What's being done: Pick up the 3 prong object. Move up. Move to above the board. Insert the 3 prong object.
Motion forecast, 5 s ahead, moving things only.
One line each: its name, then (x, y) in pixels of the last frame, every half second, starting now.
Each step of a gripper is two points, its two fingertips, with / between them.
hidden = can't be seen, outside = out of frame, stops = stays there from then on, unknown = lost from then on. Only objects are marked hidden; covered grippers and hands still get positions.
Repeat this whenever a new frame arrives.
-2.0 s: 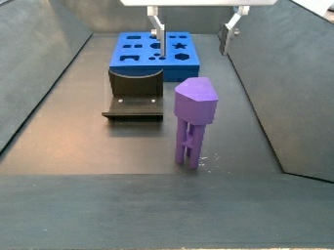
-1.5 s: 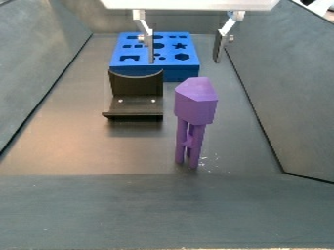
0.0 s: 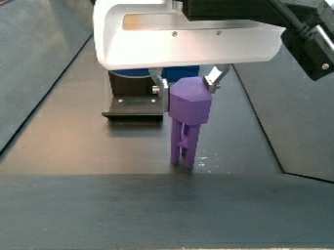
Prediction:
purple three-prong object: (188, 117) (186, 115) (184, 112) (184, 88) (169, 54) (160, 29) (168, 20) (175, 11) (180, 5) hidden hidden
gripper: (168, 107)/(202, 104) (168, 103)/(192, 101) (167, 100)/(191, 98) (167, 78)/(193, 77) (151, 38)/(180, 39) outside outside outside outside outside outside

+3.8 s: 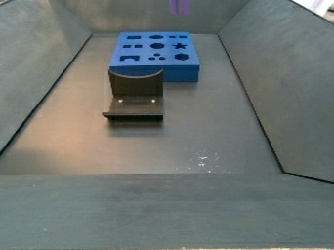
purple three-prong object: (180, 5) hidden hidden hidden hidden hidden (163, 2) (159, 4) (157, 8) (160, 12) (163, 17)
gripper: outside outside outside outside outside outside outside outside outside outside (155, 3)/(167, 0)

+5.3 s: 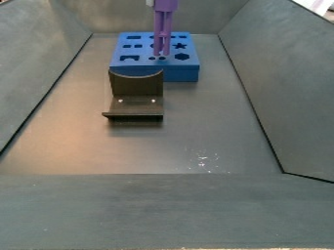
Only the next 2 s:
purple three-prong object: (164, 19) (161, 22) (161, 23) (160, 29) (159, 34)
gripper: (154, 4)/(166, 1) (151, 7)/(164, 5) (151, 9)/(164, 6) (147, 16)/(160, 14) (150, 24)/(162, 21)

